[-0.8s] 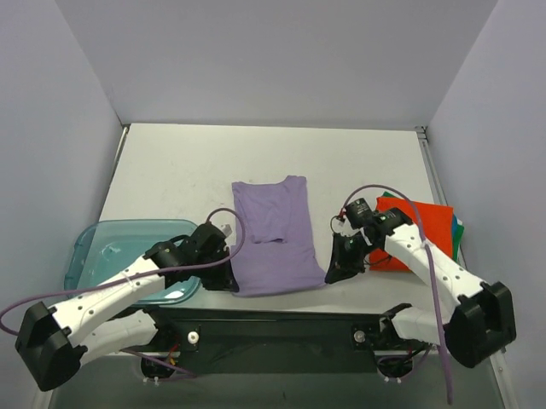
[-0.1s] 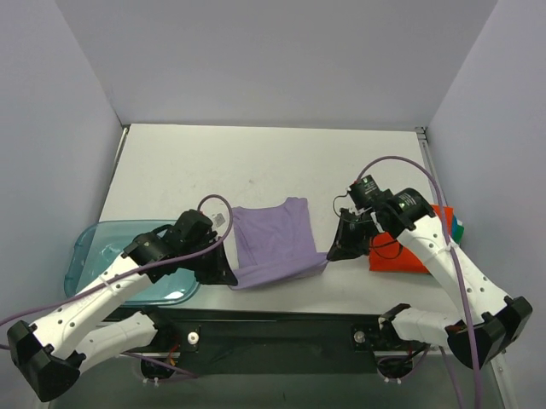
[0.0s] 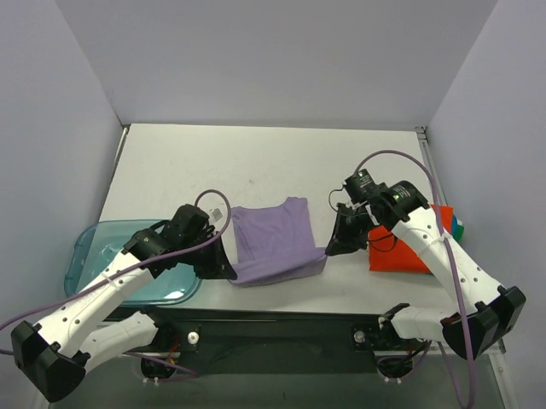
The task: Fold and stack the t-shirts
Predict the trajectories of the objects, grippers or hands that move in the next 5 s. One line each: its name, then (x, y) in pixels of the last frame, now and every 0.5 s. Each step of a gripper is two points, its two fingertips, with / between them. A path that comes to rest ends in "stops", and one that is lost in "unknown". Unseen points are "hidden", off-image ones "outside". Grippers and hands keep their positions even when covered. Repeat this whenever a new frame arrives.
purple t-shirt: (275, 243) (275, 239) (276, 235) (273, 230) (272, 229) (272, 229) (274, 230) (276, 230) (279, 231) (282, 230) (312, 223)
robot's left gripper: (235, 277)/(235, 277) (236, 254)/(236, 254) (234, 231)/(234, 231) (224, 208)/(235, 200) (224, 219)/(238, 212) (229, 235)/(244, 228) (233, 237)/(242, 234) (244, 238)/(245, 238) (247, 238)/(247, 238) (245, 237)/(253, 234) (237, 228)/(253, 223)
robot's right gripper: (328, 251)/(331, 253) (324, 226)/(327, 227) (312, 196)/(315, 197) (295, 176)/(316, 184) (300, 194)/(326, 203) (301, 208)/(324, 217) (301, 210)/(323, 220) (295, 215)/(314, 226) (282, 223)/(297, 232) (291, 228)/(294, 230) (323, 216)/(327, 218)

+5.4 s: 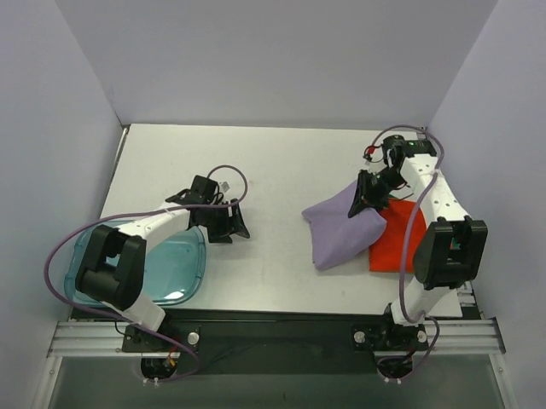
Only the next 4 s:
purple t-shirt: (343, 228) (370, 228) (381, 222) (391, 221) (401, 226) (407, 233) stops
robot's left gripper: (233, 241)/(249, 235) (230, 248)/(246, 243) (229, 249)/(245, 244) (226, 248)/(243, 243) (222, 250)/(240, 245) (216, 246)/(235, 241) (207, 240)/(230, 234) (188, 233)/(213, 225) (174, 230)/(200, 221)
robot's right gripper: (350, 216)/(354, 218) (376, 215)/(381, 217) (385, 208)/(390, 211) (399, 210)/(405, 212) (416, 213)/(422, 216) (428, 213)/(463, 231) (414, 200)/(447, 220) (316, 232)/(345, 235) (305, 239)/(338, 237)

